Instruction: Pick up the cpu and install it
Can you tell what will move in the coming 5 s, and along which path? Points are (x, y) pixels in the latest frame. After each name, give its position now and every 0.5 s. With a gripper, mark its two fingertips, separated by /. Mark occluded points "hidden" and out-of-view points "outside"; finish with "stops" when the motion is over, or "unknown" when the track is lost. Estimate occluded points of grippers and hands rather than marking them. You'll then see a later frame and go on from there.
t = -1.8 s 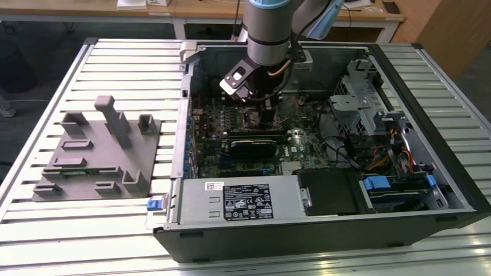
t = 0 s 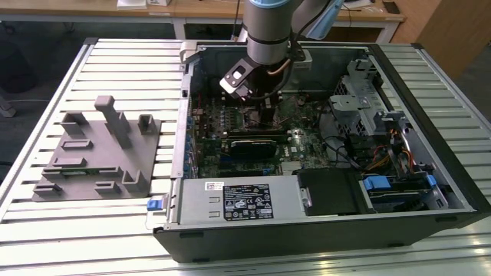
gripper: (262, 128)/(260, 113) (262, 128)/(260, 113) (262, 127)/(260, 112) (262, 127)/(260, 112) (262, 127)/(260, 112) (262, 128)/(259, 111) (263, 127)/(260, 109) (262, 123)/(260, 109) (262, 121)/(261, 112) (261, 117)/(261, 115) (261, 116)/(261, 116)

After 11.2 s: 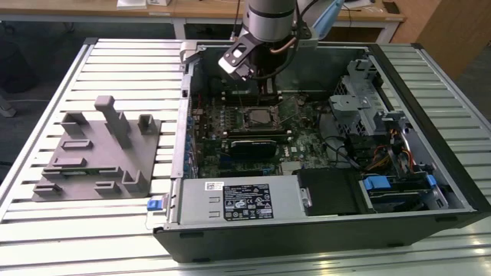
gripper: (262, 108)/(262, 107) (263, 108)/(263, 108) (263, 103)/(263, 103) (265, 100)/(265, 100) (267, 99)/(267, 99) (271, 98)/(271, 98) (275, 98)/(275, 98) (275, 100)/(275, 100) (275, 101)/(275, 101) stops

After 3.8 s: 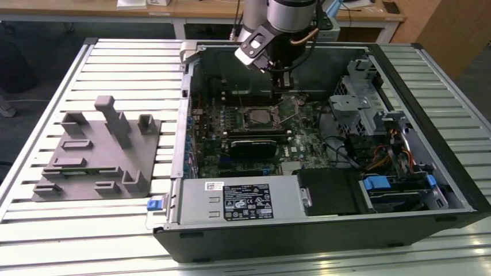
gripper: (275, 101)/(275, 100) (276, 101)/(276, 101) (278, 101)/(278, 101) (281, 101)/(281, 101) (286, 102)/(285, 101) (289, 102)/(289, 101) (292, 102)/(292, 102) (294, 102)/(294, 102) (296, 103)/(296, 103) (298, 103)/(298, 103) (301, 103)/(301, 103)

